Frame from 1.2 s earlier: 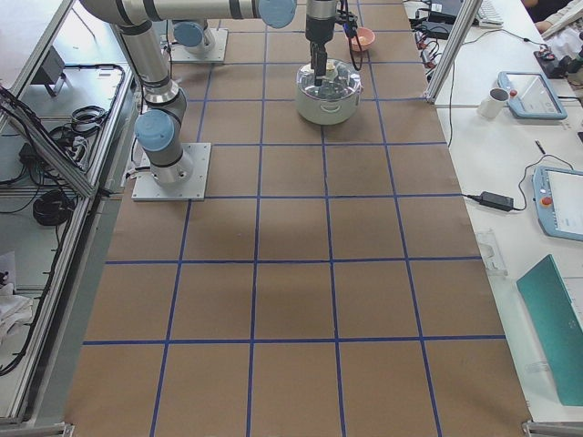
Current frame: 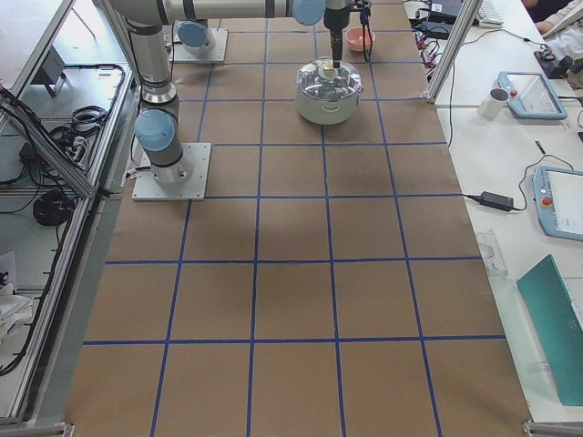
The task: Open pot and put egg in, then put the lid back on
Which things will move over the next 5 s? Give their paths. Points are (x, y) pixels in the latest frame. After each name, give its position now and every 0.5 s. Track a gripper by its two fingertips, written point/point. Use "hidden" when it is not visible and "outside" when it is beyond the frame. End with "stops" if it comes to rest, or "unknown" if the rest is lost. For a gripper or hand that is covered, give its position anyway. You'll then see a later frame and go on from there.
glass pot lid: (329, 78) (329, 78) (329, 78) (329, 78) (329, 76) (330, 75) (331, 73) (327, 82) (324, 92) (322, 97) (320, 98)
robot's left gripper: outside/(359, 3) (361, 11)/(364, 22) (367, 21)/(369, 31) (365, 29)/(366, 39) (363, 33)/(364, 42) (364, 34)/(365, 44) (363, 36)/(364, 45) (363, 37)/(363, 46) (363, 40)/(363, 47) stops
robot's right gripper: (335, 52)/(336, 69) (335, 54)/(335, 70) (334, 59)/(334, 75) (333, 61)/(333, 77) (330, 65)/(330, 78) (329, 67)/(330, 76) (331, 61)/(332, 70) (331, 64)/(333, 74) (325, 79)/(329, 90) (320, 83)/(324, 94) (319, 83)/(323, 93)

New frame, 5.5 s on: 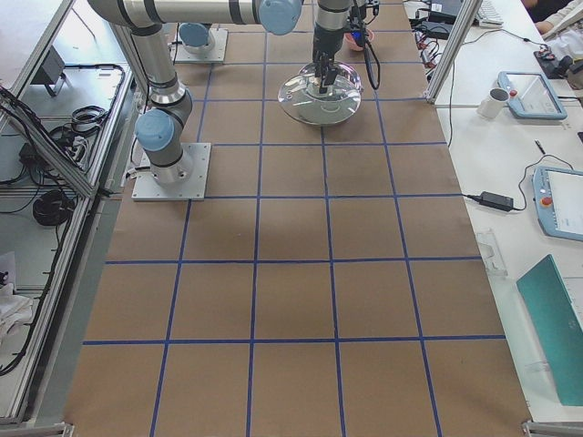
robot's left gripper: (363, 39)/(363, 47) (365, 37)/(365, 46) (365, 38)/(365, 47) (365, 40)/(365, 49) (365, 42)/(365, 48) (365, 38)/(365, 43) (358, 26)/(358, 31) (345, 33)/(346, 38) (331, 67)/(333, 73) (329, 77)/(332, 84) (329, 58)/(334, 69)

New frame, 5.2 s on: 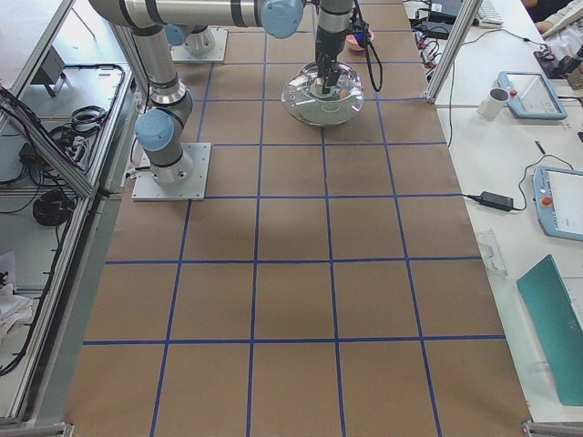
glass pot lid: (322, 97) (325, 88) (328, 78) (331, 68) (329, 72) (328, 75) stops
robot's left gripper: (326, 33)/(332, 43) outside outside stops
robot's right gripper: (321, 83)/(325, 93) (328, 69)/(332, 78) (329, 59)/(332, 67) (329, 55)/(333, 63) (329, 59)/(332, 67) (327, 62)/(331, 70) (326, 65)/(329, 73) stops

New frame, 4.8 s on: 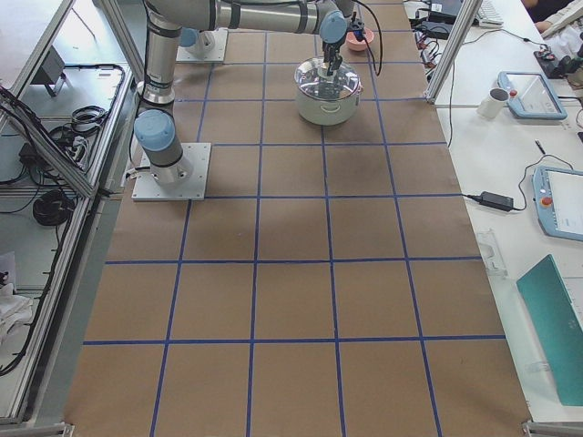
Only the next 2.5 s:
robot's right gripper: (326, 67)/(329, 75) (329, 67)/(332, 75) (331, 65)/(335, 75) (330, 56)/(337, 72) (330, 54)/(334, 71) (327, 59)/(328, 78)

